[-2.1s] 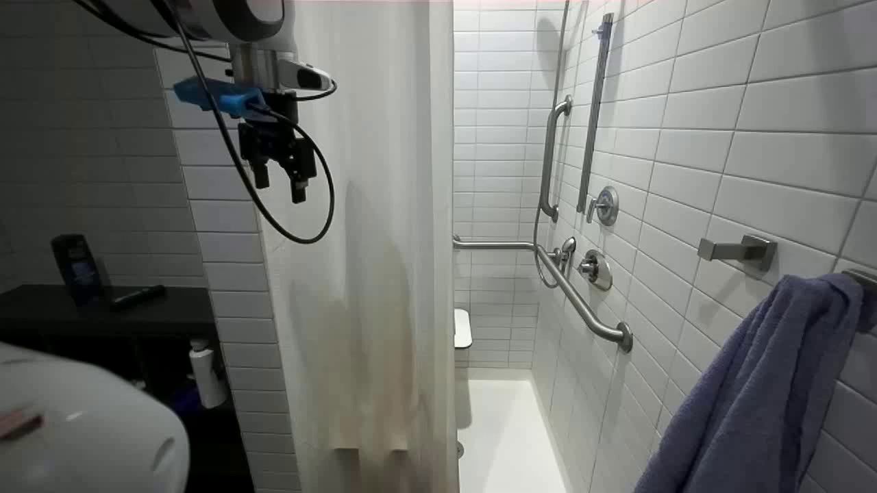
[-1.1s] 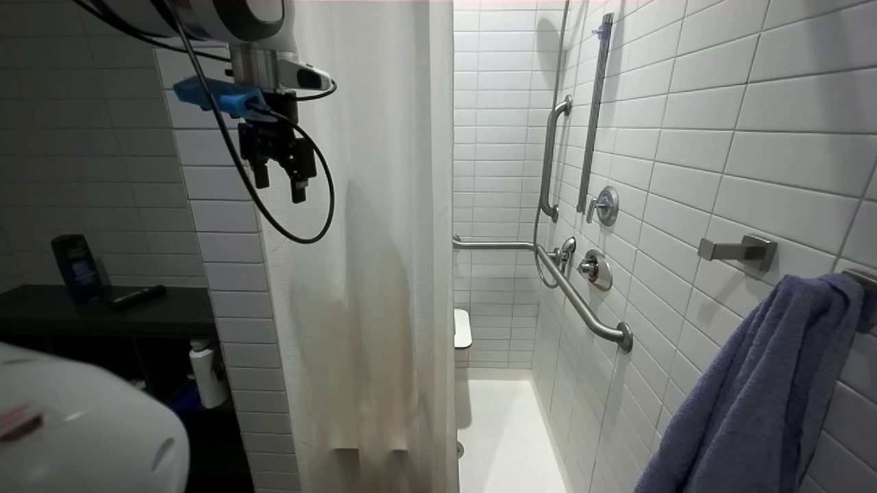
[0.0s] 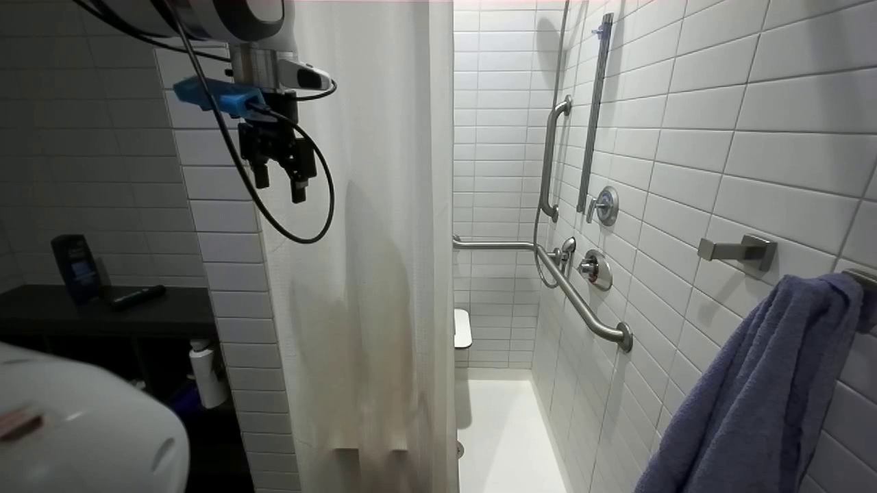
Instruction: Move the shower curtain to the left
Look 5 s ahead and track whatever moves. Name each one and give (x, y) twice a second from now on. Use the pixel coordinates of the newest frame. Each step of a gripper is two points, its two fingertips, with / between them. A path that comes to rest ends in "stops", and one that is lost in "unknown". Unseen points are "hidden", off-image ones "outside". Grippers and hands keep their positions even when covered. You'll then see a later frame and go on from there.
gripper: (294, 204)/(260, 192) (304, 200)/(272, 186) (322, 192)/(293, 177) (331, 183)/(307, 164) (336, 186)/(322, 162) (332, 188)/(323, 162) (337, 184)/(324, 158) (342, 163)/(316, 140) (353, 167)/(329, 143) (362, 170)/(346, 142) (358, 173)/(344, 145)

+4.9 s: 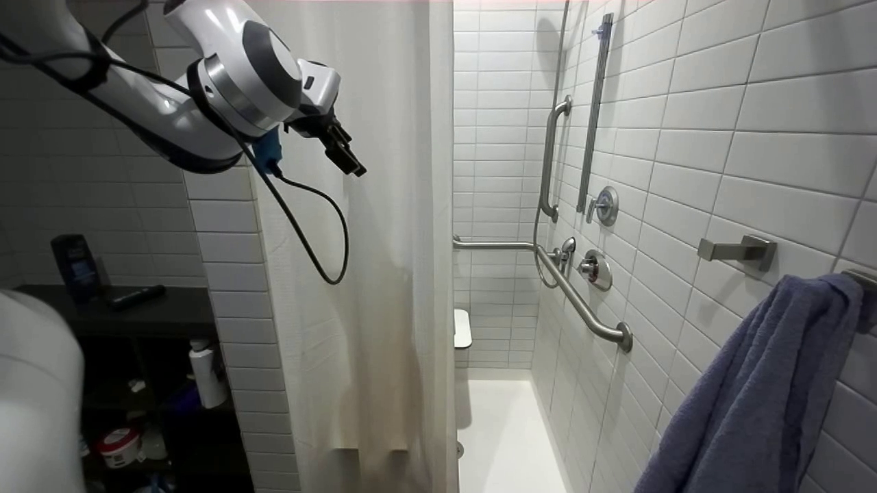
gripper: (358, 173)/(344, 145) (358, 173)/(344, 145) (358, 173)/(344, 145) (358, 173)/(344, 145) (358, 173)/(344, 145) (393, 168)/(380, 135) (435, 169)/(422, 130) (430, 182)/(419, 144) (420, 190)/(408, 159) (420, 189)/(404, 161) (429, 164)/(402, 147)

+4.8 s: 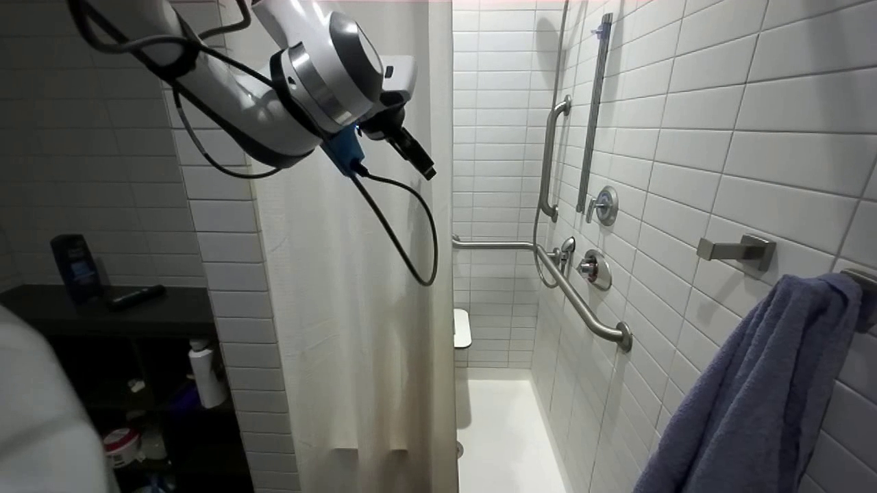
gripper: (427, 174)/(403, 153) (428, 161)/(402, 144) (425, 163)/(399, 146) (439, 126)/(406, 126) (440, 124)/(407, 125) (460, 119)/(428, 118) (519, 121)/(483, 119) (543, 135)/(504, 130) (543, 131)/(504, 127) (532, 135)/(494, 131) (497, 145)/(460, 142)

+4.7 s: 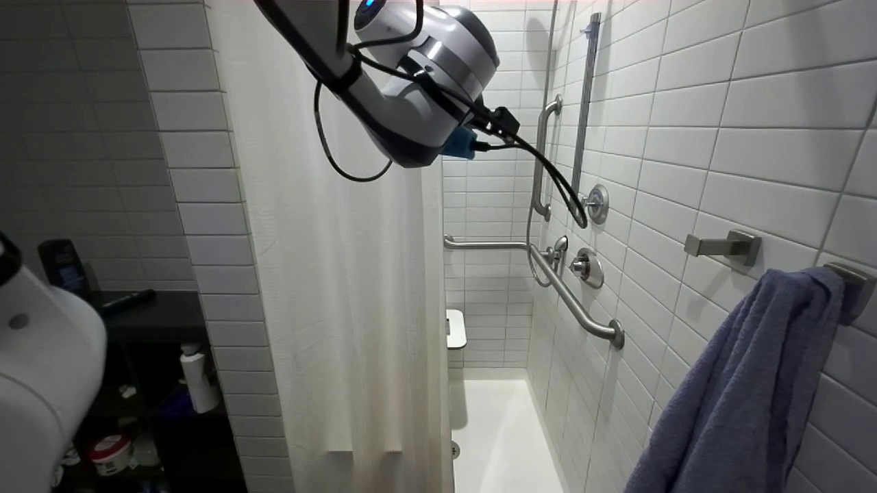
white shower curtain: (347, 238) (347, 238) (347, 238) (347, 238) (347, 238) (346, 238) (346, 238) (347, 238) (344, 239) (333, 240) (309, 242)
gripper: (511, 141)/(473, 138) (497, 145)/(460, 142) (497, 144)/(459, 142) (497, 144)/(459, 142) (492, 149)/(455, 146) (462, 152)/(425, 150) (465, 152)/(428, 150) (476, 154)/(440, 152) (462, 156)/(445, 154) (400, 156)/(399, 156) (323, 157)/(322, 157)

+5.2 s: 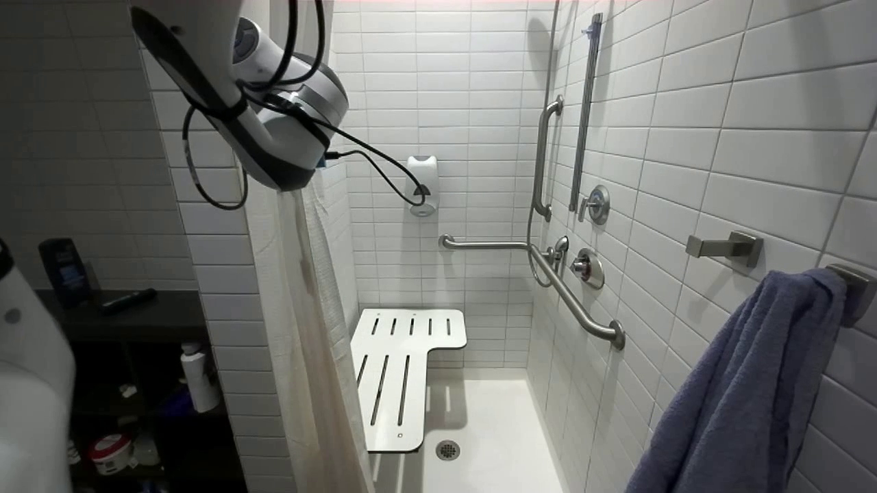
white shower curtain: (297, 242) (301, 238) (308, 238) (316, 240) (314, 240) (316, 241) (317, 240) (316, 240) (314, 240) (307, 242) (300, 244)
gripper: (304, 154)/(296, 155) (338, 119)/(308, 120) (354, 114)/(313, 114) (358, 128)/(319, 128) (383, 132)/(348, 132) (387, 129)/(352, 128) (386, 129)/(354, 130) (370, 136)/(356, 136) (356, 141)/(355, 141) (322, 144)/(322, 144) (297, 147)/(296, 147)

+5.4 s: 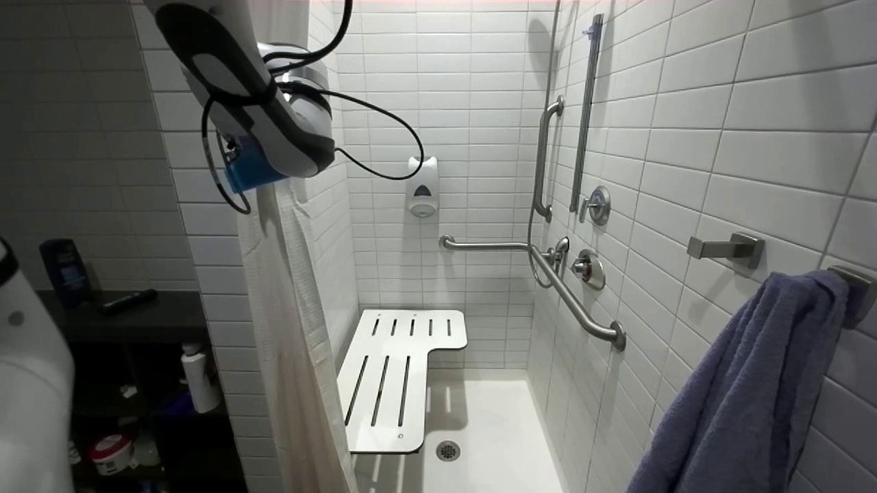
gripper: (280, 173)/(268, 176) (280, 174)/(268, 178) (281, 174)/(268, 178) (281, 174)/(268, 178) (275, 179)/(268, 181) (255, 186)/(249, 188) (260, 187)/(248, 190) (260, 187)/(248, 190) (253, 192)/(251, 192) (249, 195)/(247, 195) (254, 197)/(241, 201)

